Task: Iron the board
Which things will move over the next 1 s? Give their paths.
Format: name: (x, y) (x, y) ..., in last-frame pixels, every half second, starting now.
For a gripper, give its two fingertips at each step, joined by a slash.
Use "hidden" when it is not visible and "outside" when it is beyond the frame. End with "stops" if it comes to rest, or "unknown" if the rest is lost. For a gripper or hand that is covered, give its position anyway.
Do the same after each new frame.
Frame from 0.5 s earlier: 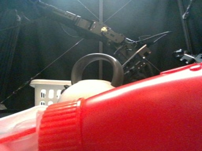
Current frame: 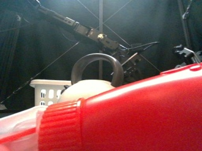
left gripper: (120, 105)/(131, 101) (107, 106)/(117, 102) (104, 106)/(114, 102)

